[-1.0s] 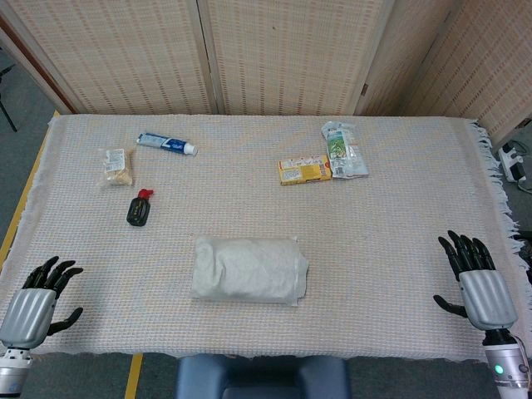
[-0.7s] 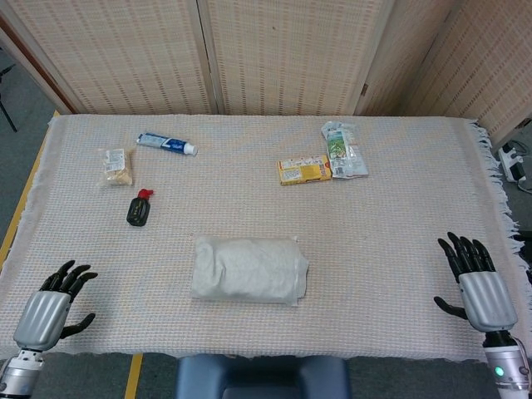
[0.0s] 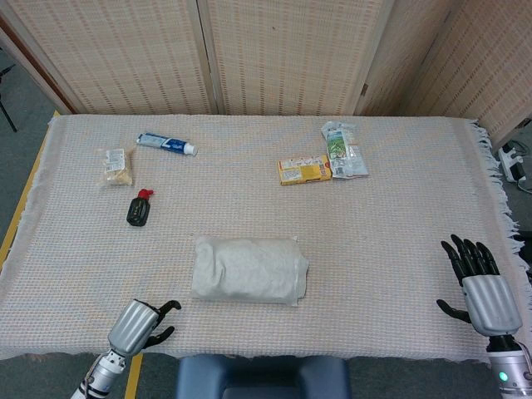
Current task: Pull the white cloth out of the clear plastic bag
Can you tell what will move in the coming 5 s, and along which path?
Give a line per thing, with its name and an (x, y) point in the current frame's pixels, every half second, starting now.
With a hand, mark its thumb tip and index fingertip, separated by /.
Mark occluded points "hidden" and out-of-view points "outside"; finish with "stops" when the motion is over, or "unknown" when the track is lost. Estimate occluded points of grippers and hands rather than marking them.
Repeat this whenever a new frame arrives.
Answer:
clear plastic bag: (245, 270) (245, 270) (245, 270) (247, 270) (247, 270) (247, 271) (247, 271) (246, 270) (246, 270) (242, 269) (224, 264)
white cloth: (250, 270) (250, 270) (250, 270) (252, 270) (251, 271) (251, 272) (251, 271) (249, 270) (249, 270) (248, 270) (277, 268)
left robot hand: (173, 328)/(180, 308) (187, 307)/(193, 290) (198, 299)/(200, 288) (202, 301)/(202, 296) (203, 303)/(203, 299) (205, 306)/(204, 302) (205, 306)/(204, 302) (203, 303)/(202, 299) (203, 303)/(202, 298) (194, 296)/(193, 291) (170, 282)/(170, 278)
right robot hand: (437, 301)/(441, 242) (435, 300)/(439, 241) (436, 301)/(439, 242) (423, 300)/(422, 245) (388, 295)/(382, 251) (344, 280)/(340, 254) (315, 271)/(311, 251) (300, 271)/(297, 250) (300, 265)/(299, 259) (308, 262)/(308, 256) (348, 248)/(348, 242)

